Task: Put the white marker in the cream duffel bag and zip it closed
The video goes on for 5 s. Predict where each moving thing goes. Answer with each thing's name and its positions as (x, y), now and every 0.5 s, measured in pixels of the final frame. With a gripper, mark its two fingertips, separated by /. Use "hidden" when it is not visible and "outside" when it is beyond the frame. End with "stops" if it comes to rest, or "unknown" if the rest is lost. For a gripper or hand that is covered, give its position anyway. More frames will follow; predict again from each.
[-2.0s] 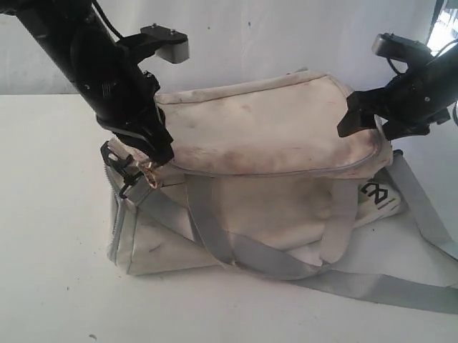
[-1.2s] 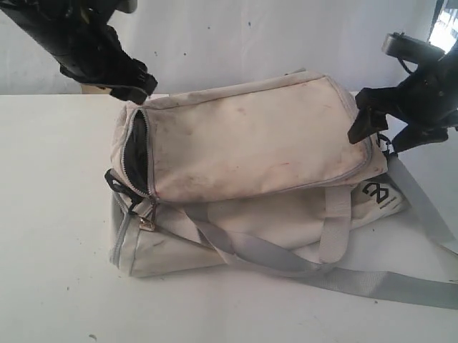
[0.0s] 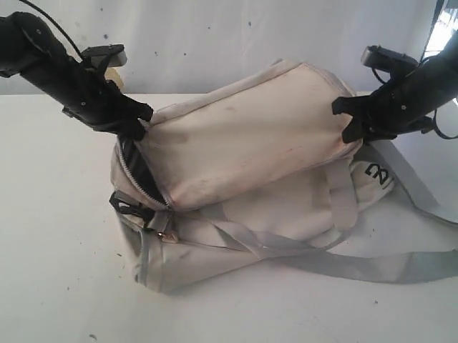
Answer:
robot's left gripper: (136, 138)/(140, 138) (148, 162)/(152, 160) (109, 132)/(141, 126) (130, 185)/(160, 184) (202, 223)/(235, 217) (229, 241)/(260, 235) (215, 258)/(245, 251) (211, 241)/(242, 235) (217, 240)/(246, 233) (219, 253)/(248, 244) (228, 246)/(249, 239)
robot's right gripper: (347, 140)/(354, 141) (346, 102)/(352, 104) (328, 107)/(358, 116) (327, 157)/(347, 163) (328, 159)/(348, 165) (329, 152)/(349, 158) stops

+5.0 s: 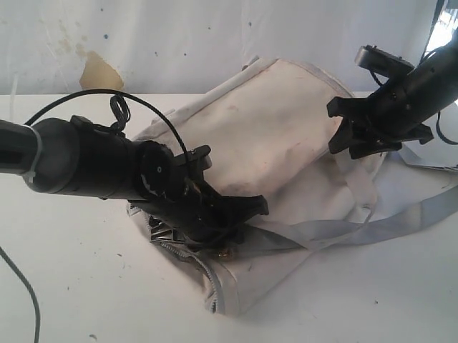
cream duffel bag: (250, 184) (258, 184) (261, 185) (261, 186) (257, 189) (253, 190) (247, 191) (246, 191) (249, 192) stops
robot's left gripper: (228, 246)/(249, 239) (249, 247)/(253, 247) (242, 219)/(245, 219) (244, 225)/(246, 225) (213, 206)/(214, 206) (211, 175)/(212, 175) (205, 147)/(206, 146) (201, 144)/(201, 144) (171, 144)/(171, 144) (191, 148)/(196, 169) (216, 176)/(218, 201)
robot's right gripper: (329, 149)/(349, 155) (329, 149)/(349, 155) (329, 151)/(349, 156) (317, 151)/(335, 156) (288, 144)/(296, 137) (256, 192)/(262, 175) (238, 202)/(242, 179) (223, 192)/(223, 190) (236, 201)/(236, 198) (245, 196)/(245, 193) (247, 200)/(247, 197)

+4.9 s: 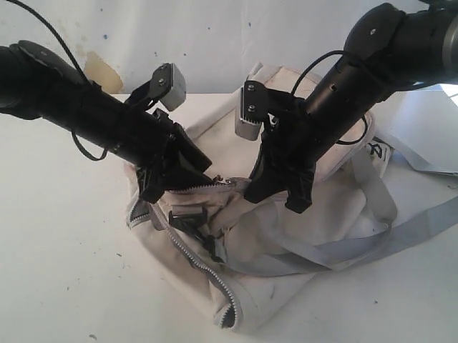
cream duffel bag: (250, 193) (252, 194) (252, 194) (247, 195) (242, 197) (251, 198) (250, 193) (244, 191) stops
robot's left gripper: (212, 170)/(215, 194) (222, 195)/(221, 206) (212, 179)/(212, 182) (180, 165)/(180, 169) (151, 148)/(151, 152) (117, 122)/(118, 125) (106, 111)/(109, 114) (97, 95)/(118, 115) (72, 98)/(102, 111) (16, 131)/(16, 131) outside
robot's right gripper: (247, 199)/(247, 196) (248, 201)/(248, 198) (248, 202)/(248, 199) (243, 199)/(243, 196) (239, 195)/(240, 192) (267, 200)/(267, 197) (265, 180)/(266, 177) (247, 189)/(267, 167) (270, 166)/(296, 156) (362, 180)/(362, 180) (414, 189)/(414, 189)

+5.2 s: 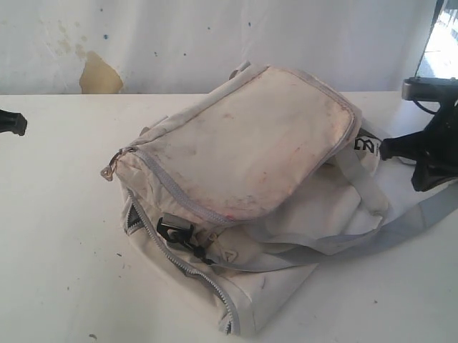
robot's right gripper: (414, 187)/(414, 187) (438, 148)/(438, 148) outside outside outside outside outside outside outside stops

